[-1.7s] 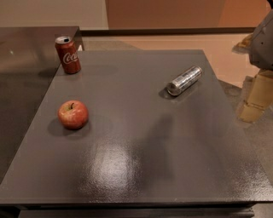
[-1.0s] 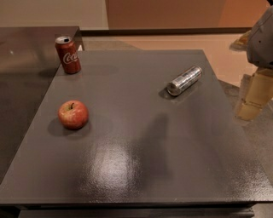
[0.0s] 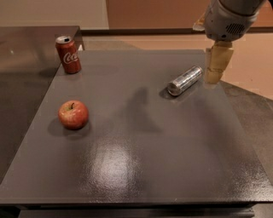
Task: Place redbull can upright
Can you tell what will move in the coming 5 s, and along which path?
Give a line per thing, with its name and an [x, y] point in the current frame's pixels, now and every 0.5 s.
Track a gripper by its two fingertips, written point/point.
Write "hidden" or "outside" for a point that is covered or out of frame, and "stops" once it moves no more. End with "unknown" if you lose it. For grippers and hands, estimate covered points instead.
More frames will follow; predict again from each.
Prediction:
silver Red Bull can: [184, 81] [184, 81] [184, 81] [184, 81] [184, 81] [184, 81] [184, 81] [184, 81] [185, 80] [182, 77] [178, 73]
robot gripper: [209, 86]/[193, 29] [203, 78]/[182, 29] [204, 78]/[178, 33] [207, 80]/[178, 38] [211, 83]/[178, 43] [214, 87]/[176, 51] [213, 91]/[172, 57] [202, 92]/[173, 68] [192, 86]/[180, 73] [190, 83]/[177, 69] [188, 80]/[173, 65]

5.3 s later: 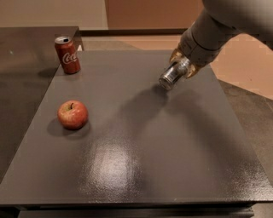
silver Red Bull can: [176, 71] [168, 65] [158, 57] [152, 52] [151, 49] [153, 48] [157, 49] [164, 52] [171, 57] [173, 62] [172, 68]
robot gripper: [186, 77]/[171, 62] [172, 69]/[166, 61] [150, 51]/[166, 63] [143, 47]/[157, 51] [140, 46]/[155, 48] [142, 45]/[158, 47] [146, 46]/[163, 46] [153, 51]/[171, 49] [161, 58]/[180, 53] [163, 63]/[181, 57] [163, 69]/[181, 64]

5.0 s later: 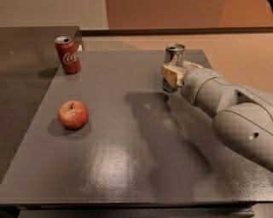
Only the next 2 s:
silver Red Bull can: [172, 68] [170, 74] [168, 78] [165, 79] [165, 80]
robot gripper: [163, 69]/[181, 64] [161, 75]/[179, 69] [159, 79]/[177, 73] [155, 80]/[174, 74] [154, 80]/[177, 73]

